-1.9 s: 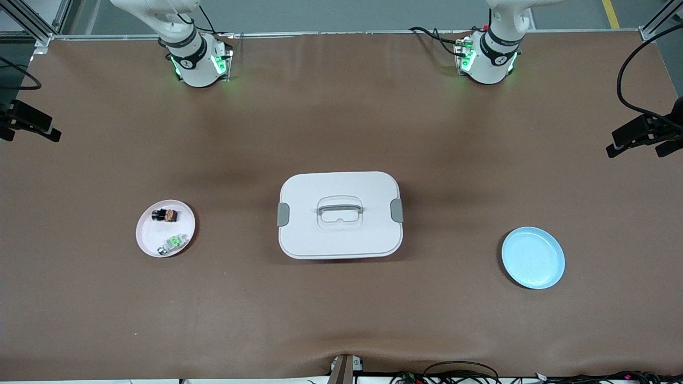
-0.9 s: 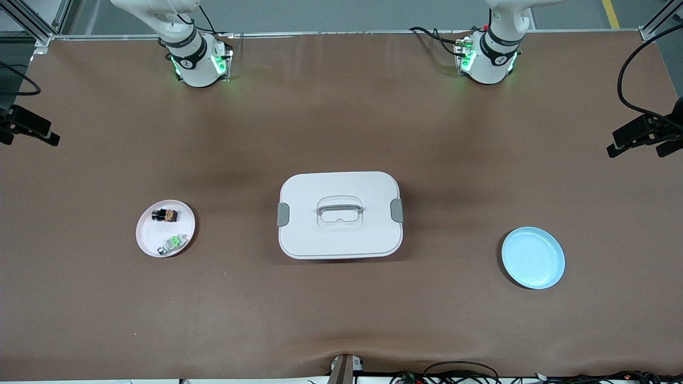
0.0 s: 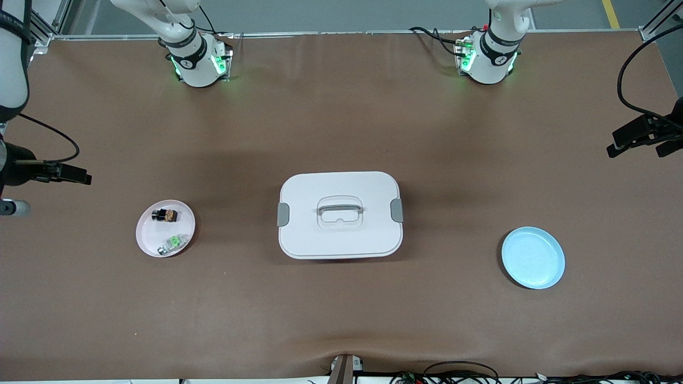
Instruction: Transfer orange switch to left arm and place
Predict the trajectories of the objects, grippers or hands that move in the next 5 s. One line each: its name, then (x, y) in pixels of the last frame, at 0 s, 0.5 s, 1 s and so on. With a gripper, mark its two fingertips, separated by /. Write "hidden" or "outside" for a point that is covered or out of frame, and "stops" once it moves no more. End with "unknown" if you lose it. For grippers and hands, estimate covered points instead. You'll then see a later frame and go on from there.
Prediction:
robot's right gripper: (51, 179)/(89, 181) (64, 203)/(101, 204) (93, 215)/(125, 216) (112, 220)/(143, 219) (126, 223)/(155, 221) (133, 223)/(161, 220) (142, 221)/(170, 218) (146, 220)/(173, 216) (149, 219)/(176, 215) (152, 218)/(175, 215) (156, 215)/(176, 213)

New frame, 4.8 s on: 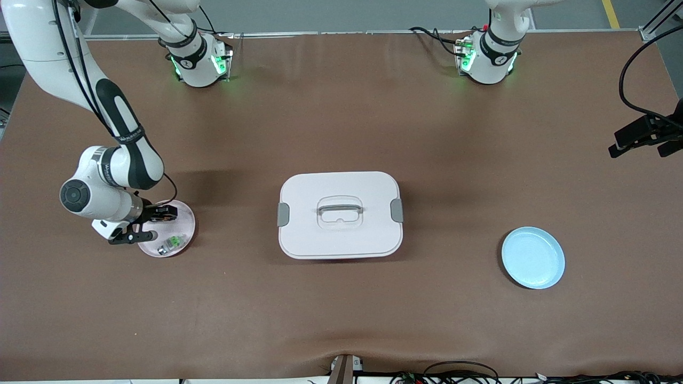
orange and black switch: (164, 215) (167, 209) (170, 203) (214, 194) (267, 185) (319, 178) (370, 173) (388, 168) (397, 165) stops
robot's left gripper: (612, 154)/(657, 153) (611, 154)/(656, 153) (611, 154)/(656, 153) (615, 154)/(661, 153) (598, 146)/(637, 146) (579, 148)/(588, 150) (518, 143)/(524, 146) (449, 150)/(463, 147) (421, 153)/(437, 150) (402, 158)/(420, 156) (394, 159)/(415, 159)
robot's right gripper: (153, 218)/(173, 216) (163, 210)/(181, 210) (163, 200)/(180, 205) (196, 190)/(213, 200) (259, 174)/(274, 192) (318, 165)/(331, 187) (366, 160)/(376, 185) (384, 150)/(391, 177) (396, 149)/(402, 175) stops

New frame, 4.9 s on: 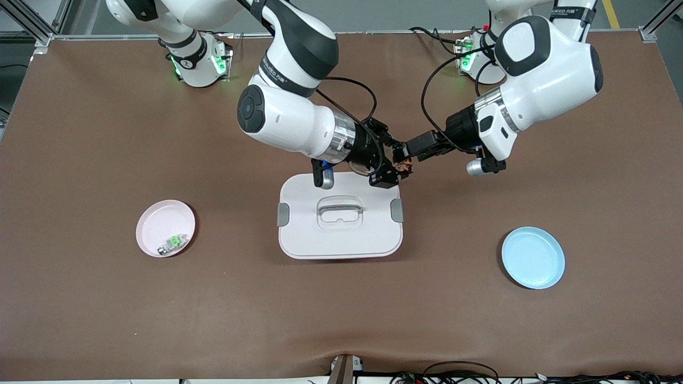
orange and black switch: (402, 164) (403, 165) (404, 166) (408, 168) (445, 182) (515, 202) (574, 209) (575, 227) (563, 239) (558, 246) (545, 254)
robot's left gripper: (396, 158)/(417, 158) (391, 161)/(407, 161) (392, 162)/(400, 162) (396, 165)/(403, 163) (427, 179)/(436, 176) (510, 202)/(518, 196) (576, 221)/(578, 211) (582, 237)/(579, 225) (568, 246)/(564, 235) (563, 253)/(559, 241) (545, 261)/(541, 250)
robot's right gripper: (400, 147)/(405, 175) (401, 149)/(407, 176) (402, 149)/(408, 177) (399, 146)/(405, 182) (369, 155)/(381, 189) (316, 160)/(342, 182) (225, 180)/(259, 183) (117, 198)/(158, 187) (53, 183)/(100, 176) (41, 182)/(88, 176) (33, 177)/(81, 172)

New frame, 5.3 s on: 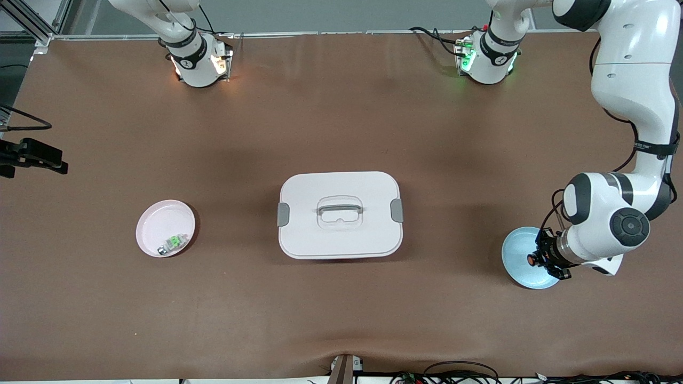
robot's left gripper: (541, 265)/(536, 255) (535, 264)/(532, 254) (532, 265)/(528, 255) (532, 267)/(527, 254) (540, 279)/(531, 250) (552, 267)/(552, 237) (560, 241)/(574, 216) (567, 230)/(593, 214) (575, 210)/(609, 203) (576, 174)/(616, 169) (587, 135)/(630, 130)
robot's right gripper: (16, 173)/(64, 169) (2, 170)/(50, 170) (9, 166)/(55, 168) (18, 149)/(62, 151) (17, 143)/(60, 145) (21, 143)/(65, 145) (20, 143)/(64, 145) (20, 143)/(64, 145) (22, 144)/(66, 145) (24, 144)/(68, 145) (17, 143)/(61, 145)

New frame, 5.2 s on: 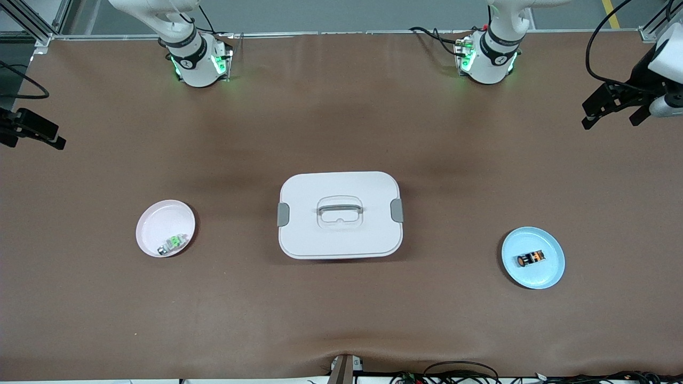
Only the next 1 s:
robot's left gripper: (586, 127)/(630, 124) (591, 135)/(636, 132) (592, 141)/(638, 140)

